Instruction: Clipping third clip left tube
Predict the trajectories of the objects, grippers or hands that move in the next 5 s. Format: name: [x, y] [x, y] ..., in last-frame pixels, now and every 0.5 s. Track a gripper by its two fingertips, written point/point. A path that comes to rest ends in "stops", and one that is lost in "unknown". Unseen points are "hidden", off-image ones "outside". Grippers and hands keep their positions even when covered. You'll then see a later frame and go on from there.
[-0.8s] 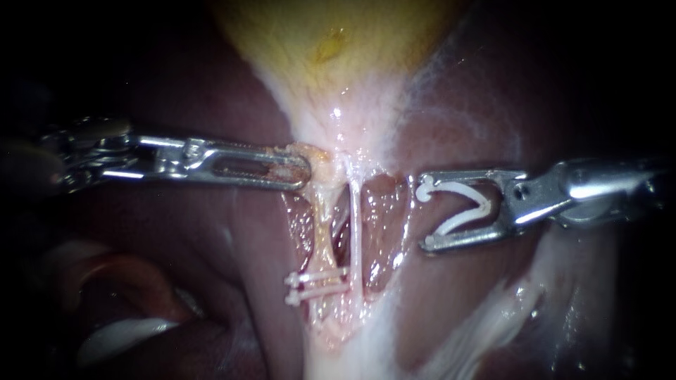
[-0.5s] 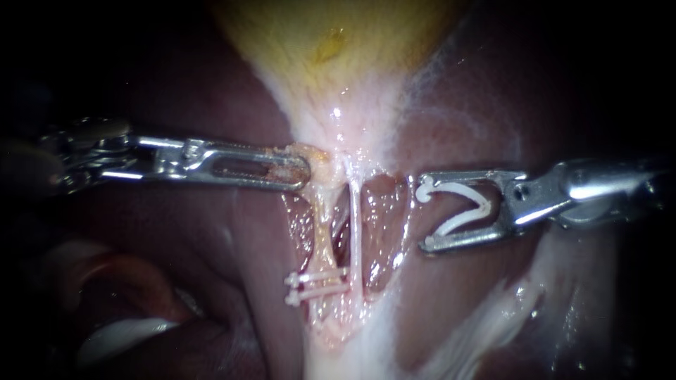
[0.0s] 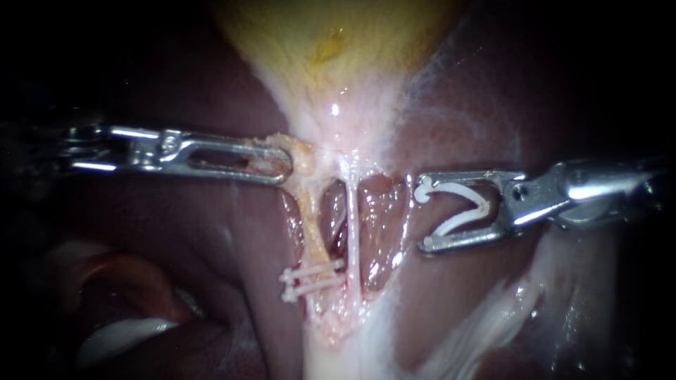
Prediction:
white surgical clip: [452, 213] [426, 215] [400, 217] [368, 222] [337, 224] [319, 225] [304, 223] [292, 219] [289, 217] stops
yellowish tissue tube: [314, 232] [308, 231] [302, 229] stops
left gripper: [293, 166]/[289, 158] [285, 164]/[282, 156] [277, 162]/[274, 154] stops
right gripper: [417, 178]/[419, 248] [392, 182]/[394, 250] [368, 186]/[368, 253] [337, 192]/[336, 256] [311, 196]/[304, 257] [296, 199]/[284, 257] [278, 199]/[271, 253] [260, 197]/[261, 245] [257, 196]/[259, 242] [255, 202]/[256, 241] [254, 209]/[254, 233]

